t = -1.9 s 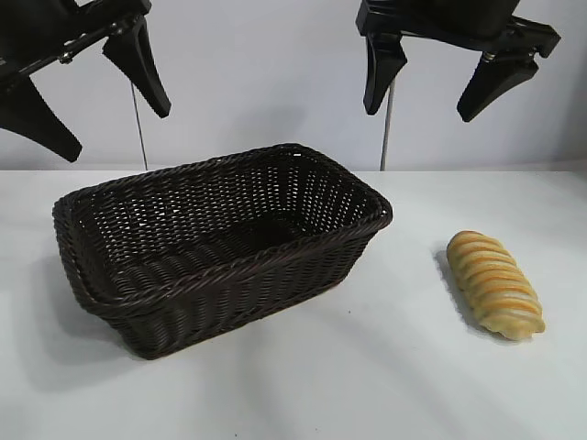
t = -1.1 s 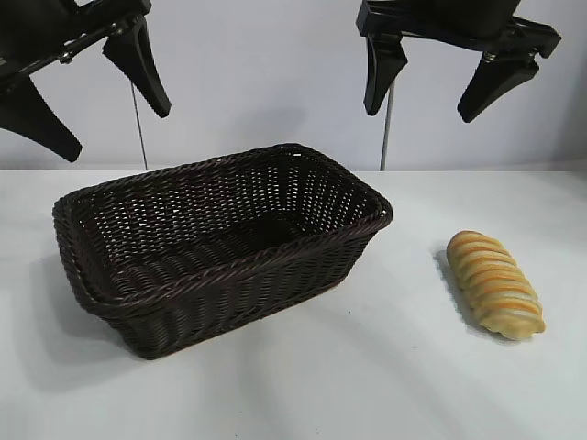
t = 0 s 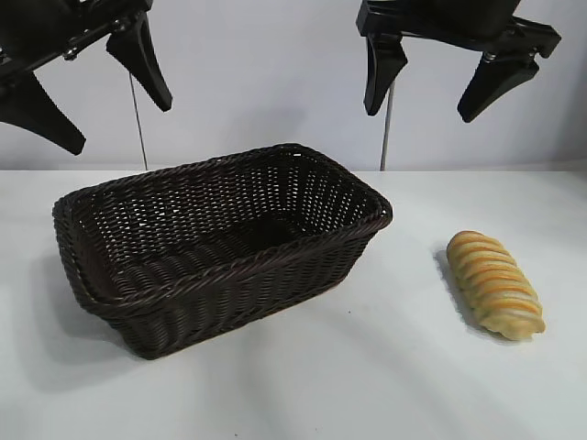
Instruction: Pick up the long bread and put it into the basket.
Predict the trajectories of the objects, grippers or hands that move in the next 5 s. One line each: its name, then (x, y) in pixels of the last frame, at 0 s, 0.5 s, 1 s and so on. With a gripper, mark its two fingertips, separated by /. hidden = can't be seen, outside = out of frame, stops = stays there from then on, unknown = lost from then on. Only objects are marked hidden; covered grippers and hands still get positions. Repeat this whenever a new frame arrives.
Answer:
dark wicker basket: (221, 246) (221, 246) (221, 248) (222, 251) (223, 254) (228, 241) (238, 211) (255, 221) (269, 250) (270, 255) (269, 257)
left gripper: (78, 153)/(167, 110) (24, 206)/(120, 183) (13, 241)/(99, 229) (37, 263)/(99, 254) (60, 285)/(99, 279) (78, 274)/(105, 270) (92, 234)/(116, 228) (112, 236)/(135, 231) (131, 260)/(153, 255) (111, 256)/(167, 241) (84, 220)/(169, 197)

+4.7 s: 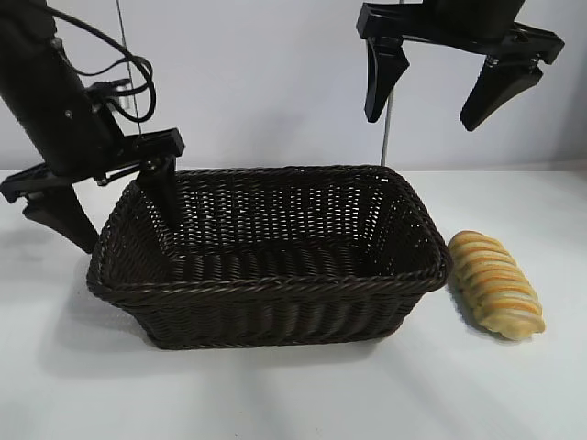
long striped bread: (494, 285) (494, 285) (494, 285) (494, 285) (494, 285) (494, 285) (494, 285) (496, 285) (500, 281) (493, 254) (453, 196)
left gripper: (92, 252)/(175, 228) (78, 195)/(165, 172) (68, 166)/(158, 144) (66, 163)/(156, 140) stops
right gripper: (371, 121)/(468, 130) (371, 121)/(468, 130) (371, 121)/(468, 130) (372, 123)/(469, 132) (399, 157)/(497, 164) (444, 214)/(545, 218) (472, 257)/(573, 260) (474, 272)/(553, 275) (500, 285)/(527, 284) (495, 259)/(518, 256) (462, 203)/(474, 196)

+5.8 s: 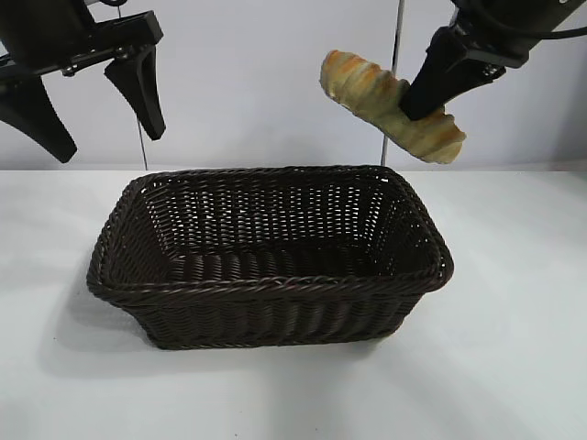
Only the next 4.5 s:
long striped bread: (392, 107) (358, 145) (324, 182) (295, 216) (286, 237) (278, 258) (273, 270) stops
right gripper: (412, 117)/(407, 104) (377, 155)/(372, 142) (342, 192)/(338, 179) (319, 219)/(321, 206) (339, 202)/(374, 190) (359, 185)/(428, 174) (382, 169)/(475, 160) (412, 155)/(513, 151) (423, 150)/(527, 148) (423, 150)/(527, 148)

